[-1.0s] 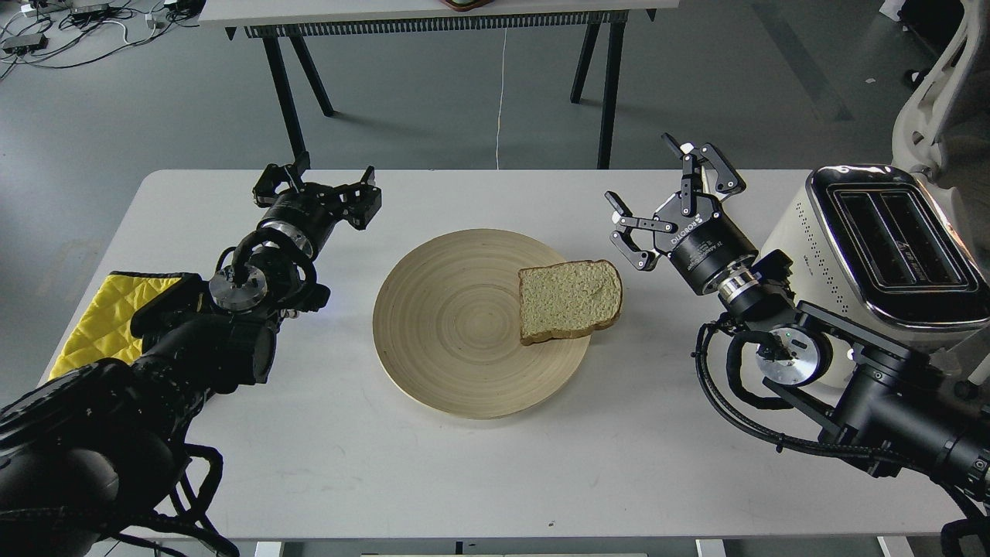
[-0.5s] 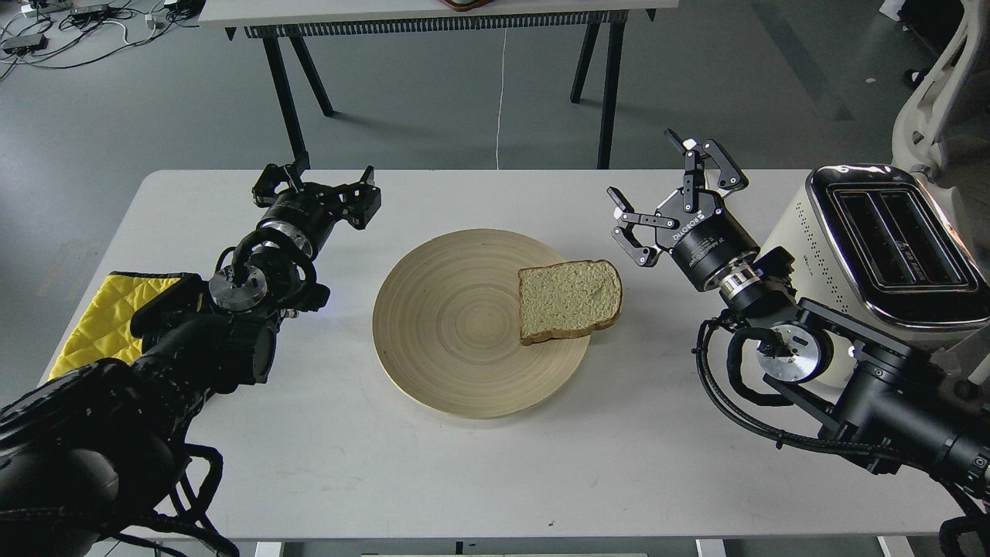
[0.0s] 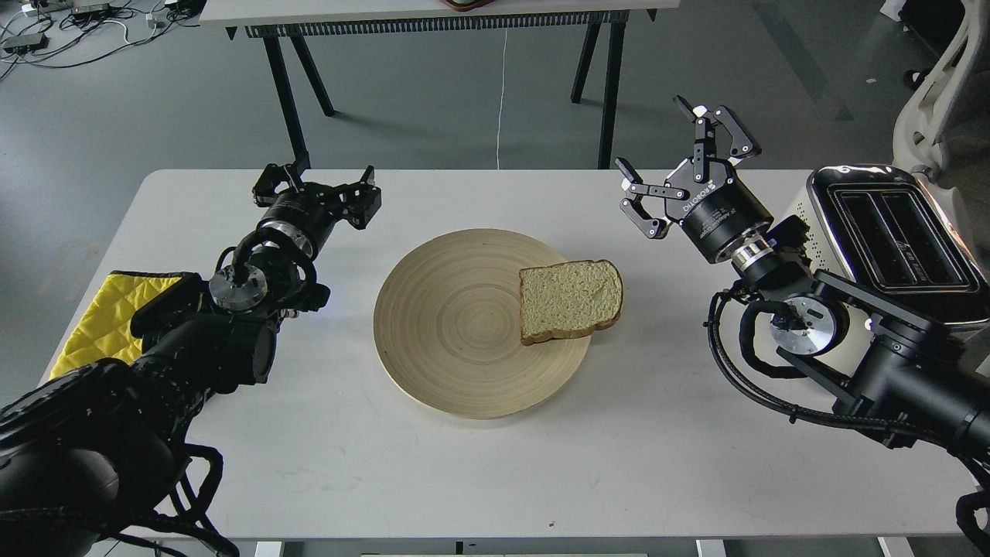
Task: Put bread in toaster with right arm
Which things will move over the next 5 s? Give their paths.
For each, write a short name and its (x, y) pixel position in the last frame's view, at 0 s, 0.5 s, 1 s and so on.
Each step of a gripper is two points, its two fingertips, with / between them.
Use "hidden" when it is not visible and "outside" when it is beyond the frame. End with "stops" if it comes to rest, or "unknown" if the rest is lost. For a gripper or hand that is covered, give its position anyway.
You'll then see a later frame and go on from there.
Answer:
slice of bread: (569, 300) (569, 300) (569, 300) (569, 300) (565, 301) (559, 301) (552, 261) (626, 163) (799, 71) (888, 143) (930, 165)
robot's right gripper: (674, 105)/(620, 160) (663, 118)/(662, 177) (621, 195)/(642, 239) (597, 247)/(620, 289) (588, 271)/(602, 297) (590, 283)/(595, 292) (580, 258)/(582, 264) (622, 114)/(623, 119) (831, 36)/(836, 39) (909, 107)/(916, 109) (959, 128)/(966, 129)

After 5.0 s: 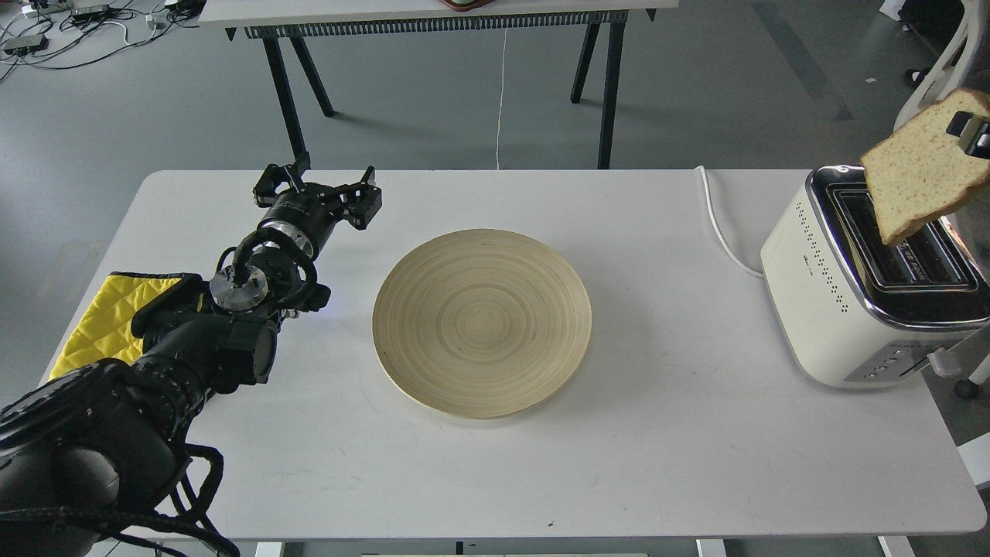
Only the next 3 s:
slice of bread: (928, 164) (926, 192) (905, 213) (893, 221) (882, 231) (874, 240) (874, 240)
robot's right gripper: (958, 127)/(966, 128) (971, 151)/(979, 152) (921, 183)/(928, 184) (894, 179)/(944, 188) (899, 117)/(961, 143) outside/(803, 51) (675, 78)/(626, 144)

